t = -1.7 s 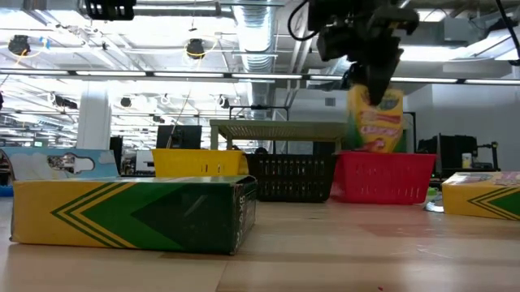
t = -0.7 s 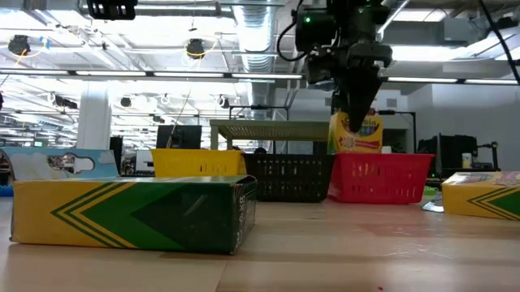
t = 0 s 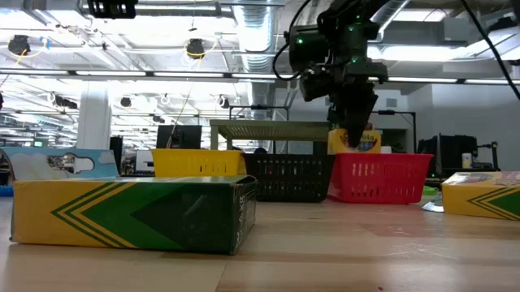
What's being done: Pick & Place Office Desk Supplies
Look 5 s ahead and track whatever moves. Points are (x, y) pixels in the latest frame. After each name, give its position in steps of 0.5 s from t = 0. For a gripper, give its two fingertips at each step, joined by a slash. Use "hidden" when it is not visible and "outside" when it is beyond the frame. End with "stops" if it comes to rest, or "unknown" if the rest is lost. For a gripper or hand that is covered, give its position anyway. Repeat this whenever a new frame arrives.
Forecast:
robot's left gripper: outside outside outside outside outside outside outside outside (99, 1)/outside (80, 78)/(147, 3) (29, 127)/(110, 62)
robot's right gripper: (354, 146)/(351, 150) (354, 145)/(349, 150) (348, 132)/(343, 140) (346, 130)/(341, 138) (338, 133)/(335, 139) (340, 129)/(338, 136) (368, 93)/(365, 104) (434, 30)/(430, 53) outside/(441, 4) outside outside

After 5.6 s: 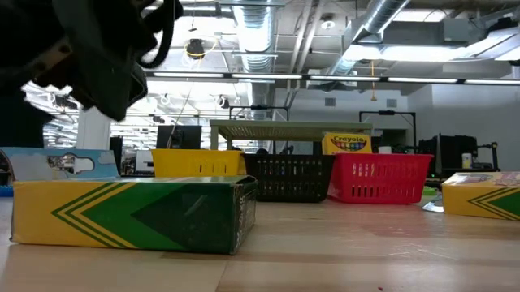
yellow and green Crayola crayon box: (134, 211) (174, 173) (214, 134) (258, 92) (320, 33) (341, 7) (330, 3) (313, 3) stops
robot's left gripper: (29, 181)/(108, 126) (39, 185)/(86, 151) (115, 122)/(115, 122) outside outside outside outside outside outside outside outside

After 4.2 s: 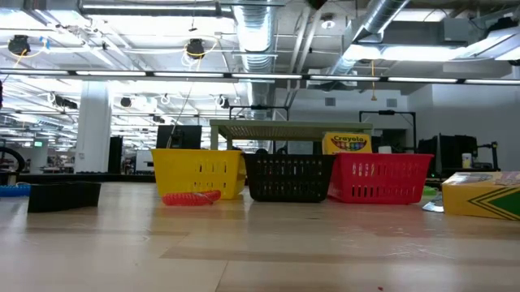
yellow and green Crayola crayon box: (316, 2) (313, 2) (310, 2) hidden hidden hidden hidden (387, 83) (371, 118) (355, 137) (352, 146)
robot's right gripper: outside outside outside outside outside outside (372, 15)/(375, 31) (378, 75)/(381, 88) (358, 110)/(362, 121) (343, 130)/(348, 140) (348, 131)/(352, 140)

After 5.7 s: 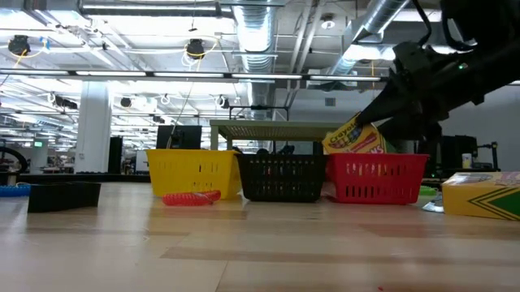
yellow and green Crayola crayon box: (358, 151) (363, 165) stops
robot's right gripper: (358, 120)/(367, 135) (380, 122)/(387, 133) (381, 83)/(384, 99) (386, 98)/(389, 106) (383, 116)/(384, 120) (381, 131)/(382, 134) (377, 134)/(378, 138) (374, 135)/(374, 138) (371, 139)/(371, 142) (376, 142)/(376, 146) (377, 144)/(377, 145)

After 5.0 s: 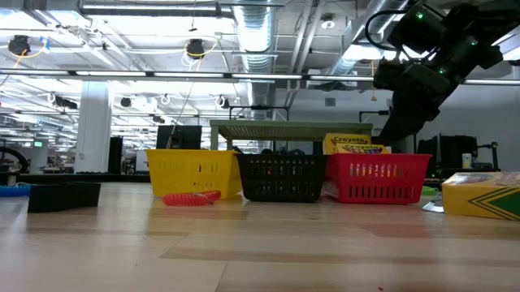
yellow and green Crayola crayon box: (362, 169) (362, 169) (362, 169) (362, 169) (362, 169) (362, 169) (365, 174) (367, 179) (370, 185) stops
robot's right gripper: (377, 144)/(377, 145) (378, 133)/(378, 133) (433, 112)/(433, 112) outside (422, 56)/(425, 78) (378, 98)/(378, 98) (358, 146)/(358, 146) (365, 159)/(365, 159) (367, 172)/(367, 172) (368, 78)/(368, 78) outside

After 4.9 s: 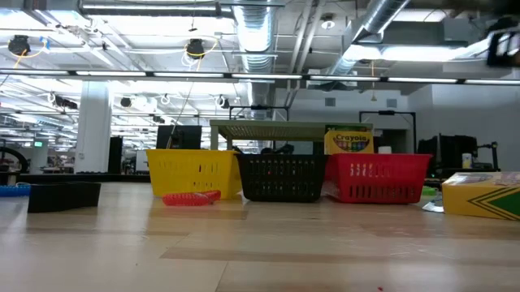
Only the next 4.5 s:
yellow and green Crayola crayon box: (489, 195) (489, 195) (489, 195) (489, 195) (489, 195) (489, 195) (487, 195) (481, 174) (462, 116) (407, 95)
robot's right gripper: outside outside outside outside (494, 136)/outside (494, 168)/outside (501, 171)/outside (514, 174)/outside (487, 65)/(488, 94) (395, 56)/(397, 76)

